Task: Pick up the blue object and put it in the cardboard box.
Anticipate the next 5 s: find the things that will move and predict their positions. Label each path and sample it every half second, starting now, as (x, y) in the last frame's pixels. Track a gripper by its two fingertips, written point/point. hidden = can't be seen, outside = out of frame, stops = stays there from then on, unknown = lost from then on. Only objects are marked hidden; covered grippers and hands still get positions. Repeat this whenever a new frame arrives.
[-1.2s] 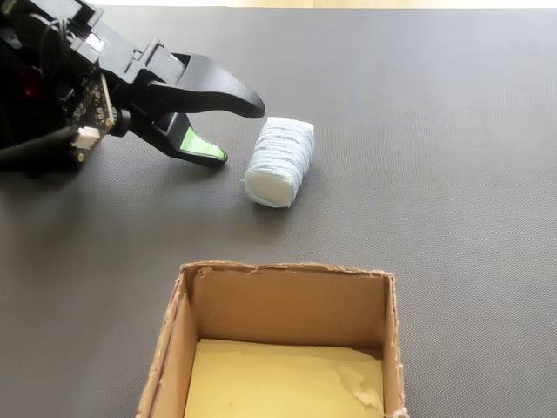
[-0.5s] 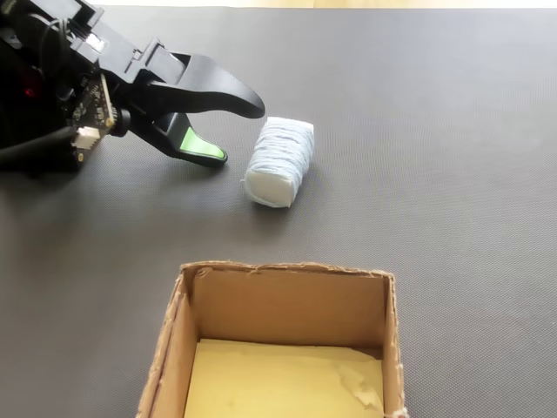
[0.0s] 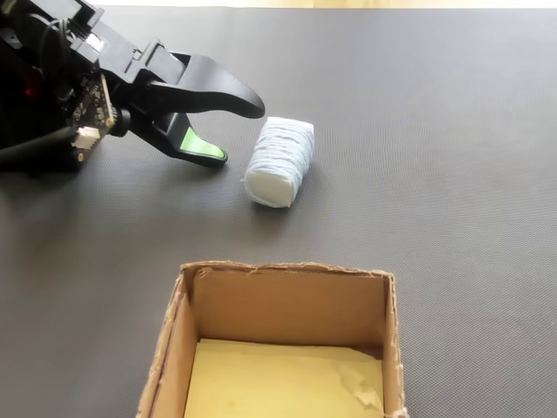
light blue yarn spool: (279, 162) (279, 162) (279, 162) (279, 162) (283, 163) (286, 166) (287, 147) (286, 94) (286, 177) hidden hidden
black robot gripper: (262, 111)/(225, 159) (270, 110)/(229, 152) (279, 109)/(234, 146) (287, 108)/(238, 139) (323, 142)/(273, 165) (319, 159)/(277, 176) (316, 134)/(280, 163) (312, 71)/(283, 117) (311, 161)/(287, 199) (289, 239)/(273, 269) (309, 166)/(289, 212)

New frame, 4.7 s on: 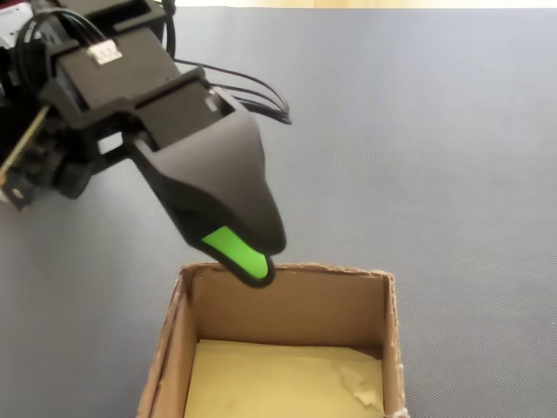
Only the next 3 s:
black robot gripper: (278, 249)/(266, 280) (329, 111)/(304, 167) (340, 16)/(310, 85) (295, 69)/(260, 124) (265, 109)/(228, 155) stops

